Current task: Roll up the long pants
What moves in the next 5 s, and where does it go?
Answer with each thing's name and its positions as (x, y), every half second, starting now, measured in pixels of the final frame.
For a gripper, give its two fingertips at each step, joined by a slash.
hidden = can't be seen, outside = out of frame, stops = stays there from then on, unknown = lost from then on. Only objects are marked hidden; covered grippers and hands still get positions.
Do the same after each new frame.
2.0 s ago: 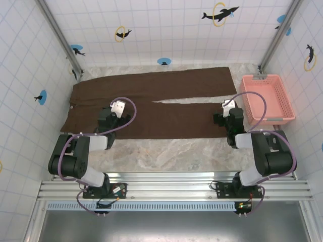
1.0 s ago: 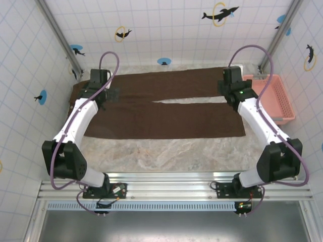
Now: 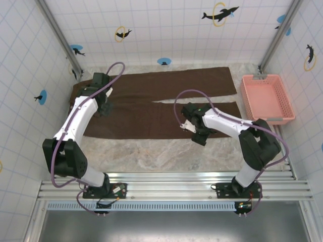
brown long pants: (151, 104) (151, 104) (151, 104) (150, 103) (150, 101) (150, 102) (151, 104) (150, 107) (150, 98) (150, 96) (150, 95)
robot's left gripper: (86, 101)/(103, 110) (85, 106)/(101, 116) (85, 114)/(100, 125) (92, 122)/(105, 135) (98, 127)/(108, 139) (99, 128)/(99, 128) (91, 129)/(91, 129) (86, 131)/(86, 131) (92, 92)/(93, 93) (95, 85)/(96, 85) (101, 85)/(101, 85)
robot's right gripper: (202, 142)/(207, 131) (200, 139)/(203, 133) (202, 127)/(202, 127) (202, 109)/(202, 109) (202, 108)/(202, 108) (206, 109)/(206, 109) (208, 126)/(208, 126) (209, 130)/(209, 130) (211, 88)/(211, 88) (205, 75)/(205, 75) (193, 74)/(193, 74)

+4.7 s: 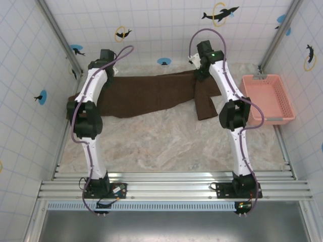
robot's left gripper: (97, 82)/(98, 82) (101, 86)/(106, 91) (94, 80)/(106, 91) (86, 92)/(98, 104) (73, 86)/(87, 97) (71, 83)/(85, 93) (82, 111)/(93, 118) (87, 121)/(92, 124) (76, 104)/(77, 105) (66, 101)/(78, 104) (77, 89)/(92, 96)
robot's right gripper: (202, 75)/(202, 75) (188, 71)/(189, 70) (188, 70)/(201, 61) (197, 76)/(211, 72) (192, 76)/(206, 72) (191, 81)/(204, 76) (190, 82)/(203, 78) (189, 81)/(202, 77) (186, 83)/(199, 78) (185, 85)/(198, 80) (207, 100)/(220, 94)

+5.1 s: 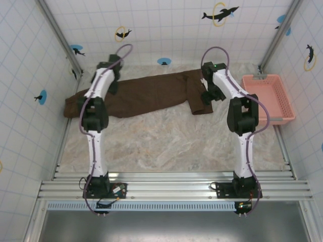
robot's left gripper: (93, 85)/(108, 92) (111, 96)/(126, 101) (112, 96)/(126, 102) (112, 97)/(126, 103) (109, 101)/(122, 109) (107, 104)/(120, 112) (104, 104)/(118, 112) (96, 106)/(111, 112) (95, 107)/(110, 113) (92, 109)/(108, 114) (93, 106)/(109, 110)
robot's right gripper: (209, 106)/(221, 100) (200, 110)/(211, 107) (195, 105)/(203, 104) (201, 104)/(202, 104) (221, 69)/(221, 69) (225, 73)/(225, 73) (227, 63)/(227, 63) (232, 67)/(232, 67) (226, 74)/(226, 74) (221, 64)/(225, 64) (233, 69)/(241, 71)

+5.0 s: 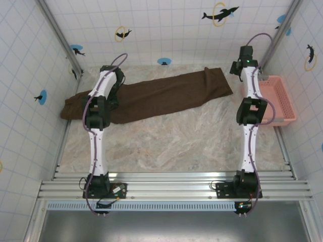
brown long pants: (147, 97) (147, 97) (147, 97) (147, 97) (148, 96) (148, 94) (149, 92) (156, 90) (157, 89) (150, 89) (148, 90)
pink plastic basket: (269, 100) (267, 109) stops
robot's left gripper: (93, 106)/(109, 110) (107, 99)/(122, 104) (109, 98)/(124, 103) (109, 99)/(124, 103) (108, 97)/(124, 101) (116, 96)/(132, 99) (141, 99)/(155, 97) (157, 94)/(170, 87) (145, 90)/(157, 82) (79, 110)/(94, 101) (91, 111)/(105, 103)
robot's right gripper: (233, 69)/(241, 72) (223, 81)/(232, 84) (216, 89)/(225, 94) (218, 93)/(226, 100) (222, 87)/(228, 93) (225, 86)/(226, 87) (227, 56)/(228, 57) (227, 54)/(228, 54) (213, 48)/(214, 49) (157, 48)/(158, 48) (149, 54)/(150, 54)

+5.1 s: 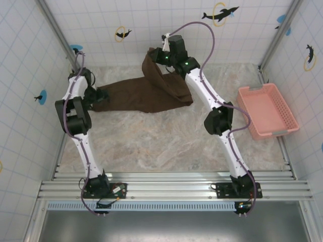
robot's left gripper: (95, 110)/(109, 102) (110, 109)/(124, 103) (83, 108)/(98, 101) (110, 111)/(123, 103) (99, 115)/(110, 103) (111, 102)/(115, 87) (114, 105)/(119, 90) (121, 103)/(129, 90) (118, 102)/(128, 90) (119, 101)/(128, 92) (122, 97)/(124, 95)
robot's right gripper: (149, 53)/(150, 54) (143, 57)/(143, 57) (124, 78)/(125, 78) (124, 76)/(125, 76) (120, 84)/(121, 84) (119, 91)/(122, 92) (137, 82)/(145, 84) (178, 63)/(186, 66) (186, 62)/(193, 65) (187, 60)/(193, 64) (187, 66)/(194, 70)

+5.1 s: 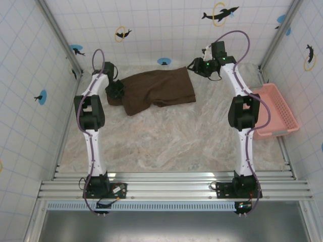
robot's left gripper: (123, 96)/(124, 95) (123, 95)/(125, 94) (123, 97)/(125, 95) (122, 91)/(125, 88) (121, 89)/(126, 84) (121, 92)/(126, 87) (120, 95)/(125, 91) (120, 97)/(124, 93) (121, 94)/(123, 92) (123, 92)/(123, 92) (113, 73)/(113, 73)
robot's right gripper: (188, 67)/(195, 71) (189, 68)/(196, 72) (189, 69)/(196, 73) (189, 71)/(195, 74) (188, 72)/(195, 76) (188, 72)/(195, 76) (189, 73)/(195, 77) (189, 73)/(195, 77) (189, 73)/(195, 77) (189, 73)/(195, 77) (191, 76)/(198, 80)

